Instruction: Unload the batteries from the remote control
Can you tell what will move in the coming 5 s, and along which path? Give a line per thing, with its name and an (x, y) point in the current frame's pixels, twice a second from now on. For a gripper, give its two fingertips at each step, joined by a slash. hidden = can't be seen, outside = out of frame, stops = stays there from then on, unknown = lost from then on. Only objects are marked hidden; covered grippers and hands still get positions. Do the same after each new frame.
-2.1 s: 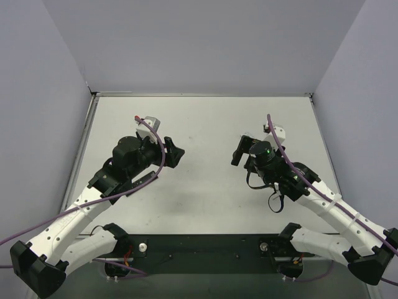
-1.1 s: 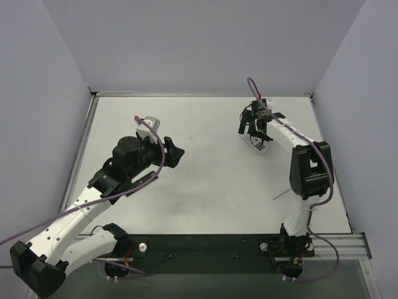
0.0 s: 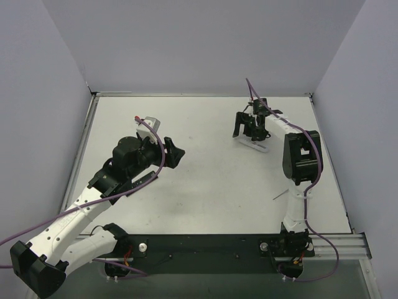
white remote control: (252, 144) (250, 152) (251, 159) (251, 159) (251, 159) (251, 159) (250, 160) (242, 165) (221, 164) (212, 162) (209, 153)
white battery cover: hidden hidden hidden hidden hidden hidden hidden hidden (219, 173) (211, 171) (208, 163)
robot's left gripper: (166, 146)/(184, 151) (167, 146)/(185, 151) (169, 147)/(186, 152) (170, 147)/(187, 152) (170, 148)/(187, 153) (171, 151)/(188, 155) (171, 153)/(188, 156) (168, 148)/(184, 149) (188, 149)/(198, 149) (196, 161)/(203, 164) (203, 161)/(207, 167)
robot's right gripper: (233, 136)/(250, 139) (227, 143)/(244, 145) (227, 153)/(244, 154) (251, 148)/(266, 156) (251, 148)/(264, 157) (253, 149)/(263, 157) (255, 153)/(262, 158) (238, 156)/(245, 159) (213, 158)/(217, 157) (208, 152)/(211, 151) (206, 142)/(207, 142)

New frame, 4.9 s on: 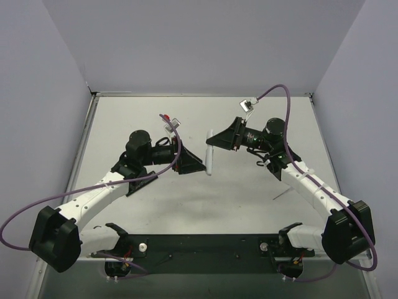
white remote control: (210, 153) (207, 155) (208, 155) (208, 155) (208, 155) (207, 157) (203, 155) (203, 157) (205, 158) (212, 159) (211, 168)
white battery cover: (208, 163) (207, 165) (207, 165) (207, 165) (207, 165) (205, 166) (201, 164) (201, 167) (202, 167) (211, 168) (210, 177)
robot's left gripper: (202, 162)/(206, 167) (208, 162)/(211, 167) (209, 161)/(212, 166) (209, 161)/(212, 166) (210, 165)/(212, 167) (205, 165)/(210, 167) (199, 164)/(207, 166) (199, 166)/(207, 168) (195, 166)/(205, 168) (193, 163)/(201, 171) (194, 166)/(203, 185)
robot's right gripper: (207, 142)/(208, 141) (203, 144)/(204, 144) (204, 143)/(205, 143) (204, 143)/(205, 143) (205, 144)/(206, 144) (208, 149)/(214, 150) (207, 146)/(215, 149) (199, 152)/(206, 154) (204, 154)/(206, 154) (207, 152)/(209, 152) (206, 161)/(207, 162)

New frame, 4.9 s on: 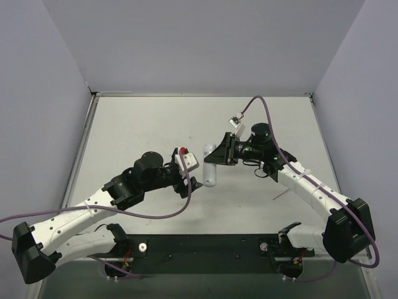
white remote control: (210, 166) (211, 175) (208, 178) (203, 181) (201, 178) stops
white battery cover: (210, 175) (211, 184) (208, 186) (203, 189) (201, 186) stops
robot's left gripper: (194, 166)/(203, 185) (195, 170)/(202, 190) (197, 173)/(203, 193) (199, 176)/(203, 194) (194, 174)/(200, 194) (194, 175)/(199, 193) (194, 176)/(199, 194) (195, 177)/(199, 193) (194, 176)/(198, 191) (191, 175)/(196, 190) (190, 173)/(195, 187)
robot's right gripper: (205, 160)/(206, 160) (208, 173)/(209, 173) (203, 173)/(204, 173) (198, 176)/(199, 177) (195, 172)/(196, 173) (195, 173)/(196, 174) (194, 175)/(195, 176) (194, 175)/(195, 176) (194, 174)/(194, 175) stops

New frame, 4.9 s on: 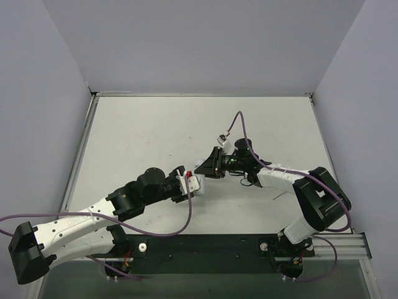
white remote control: (200, 178) (208, 179) (219, 183) (219, 179) stops
white battery cover: (200, 186) (211, 184) (251, 206) stops
robot's left gripper: (190, 174)/(195, 188) (186, 171)/(193, 185) (186, 173)/(193, 186) (174, 158)/(190, 175) (172, 156)/(188, 172) (164, 156)/(181, 171) (140, 156)/(158, 161) (123, 165)/(131, 163) (122, 169)/(130, 168) (126, 175)/(135, 173) (130, 181)/(138, 179)
robot's right gripper: (195, 173)/(196, 174) (205, 174)/(206, 175) (216, 177)/(218, 178) (217, 171)/(218, 171) (213, 172)/(218, 174) (220, 166)/(231, 168) (227, 168)/(239, 169) stops

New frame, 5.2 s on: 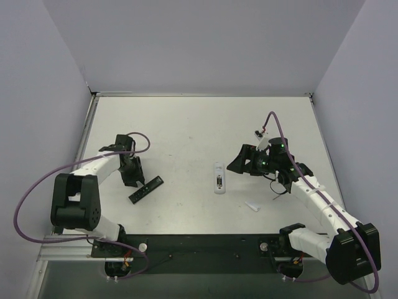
black remote control: (146, 190) (147, 191) (147, 191) (147, 191) (166, 186) (187, 179) (192, 177) (193, 175) (194, 173) (198, 170) (203, 164)
robot's left gripper: (137, 186)/(144, 184) (149, 177)/(163, 180) (150, 179)/(161, 185) (152, 182)/(159, 187) (165, 177)/(173, 181) (191, 164)/(194, 166) (193, 163)/(195, 165) (195, 162)/(196, 164) (195, 159)/(196, 161) (190, 154)/(194, 156) (184, 156)/(195, 165)
robot's right gripper: (228, 167)/(239, 169) (228, 168)/(239, 169) (229, 167)/(240, 168) (229, 168)/(240, 169) (226, 169)/(235, 169) (205, 182)/(210, 178) (197, 183)/(201, 180) (189, 182)/(192, 179) (189, 179)/(190, 178) (191, 177)/(192, 177) (198, 166)/(202, 169)

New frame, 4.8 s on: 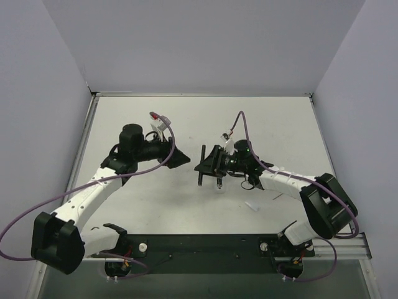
black remote control: (201, 166) (206, 161) (207, 162) (208, 163) (211, 158) (200, 163) (195, 169) (197, 173) stops
robot's left gripper: (182, 153)/(191, 159) (191, 169)/(202, 178) (192, 173)/(203, 181) (196, 169)/(207, 176) (202, 171)/(205, 173) (188, 175)/(191, 175) (189, 183)/(189, 183) (189, 187)/(190, 187) stops
robot's right gripper: (195, 170)/(199, 172) (199, 161)/(203, 165) (200, 163)/(204, 167) (200, 164)/(204, 167) (202, 161)/(206, 166) (213, 158)/(224, 159) (210, 161)/(216, 158) (199, 166)/(204, 159) (198, 173)/(203, 167) (199, 169)/(201, 166) (202, 167)/(205, 165)

